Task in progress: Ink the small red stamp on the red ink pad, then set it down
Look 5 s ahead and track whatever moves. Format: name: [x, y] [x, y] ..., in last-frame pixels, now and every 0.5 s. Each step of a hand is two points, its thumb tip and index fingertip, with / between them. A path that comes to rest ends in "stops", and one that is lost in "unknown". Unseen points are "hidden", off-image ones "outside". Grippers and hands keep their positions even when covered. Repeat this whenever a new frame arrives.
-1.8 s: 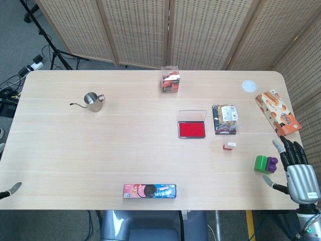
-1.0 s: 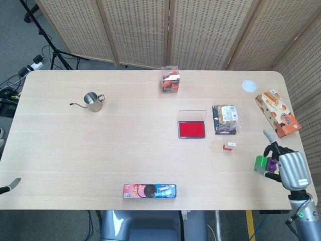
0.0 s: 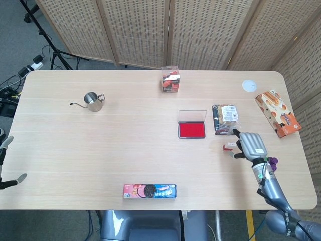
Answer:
small red stamp: [229, 146] [229, 146] [229, 146] [229, 146] [229, 146] [229, 146] [228, 146] [225, 144] [215, 138] [200, 130] [187, 125]
right robot hand: [229, 152]/[229, 133] [229, 148]/[230, 136] [232, 148]/[233, 139] [232, 148]/[233, 139] [233, 147]/[234, 140] [233, 146]/[235, 141] [232, 146]/[233, 141] [229, 144]/[230, 140] [219, 139]/[220, 134] [203, 130]/[204, 126] [189, 126]/[190, 122]

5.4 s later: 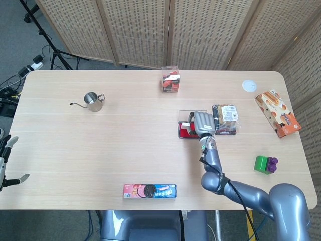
small red stamp: [186, 126] [189, 128] [190, 128] [189, 127] [198, 127] [216, 135] [221, 143] [220, 145] stops
left robot hand: [29, 174]/[18, 137] [30, 174]/[19, 137] [30, 174]/[20, 137] [31, 175]/[20, 138] [31, 176]/[21, 138] [33, 177]/[24, 140] [35, 178]/[27, 141] stops
right robot hand: [187, 127]/[189, 123] [191, 128]/[193, 124] [192, 128]/[194, 124] [192, 128]/[193, 124] [201, 128]/[203, 123] [220, 135]/[221, 131] [226, 143]/[226, 139] [225, 145]/[225, 141] stops

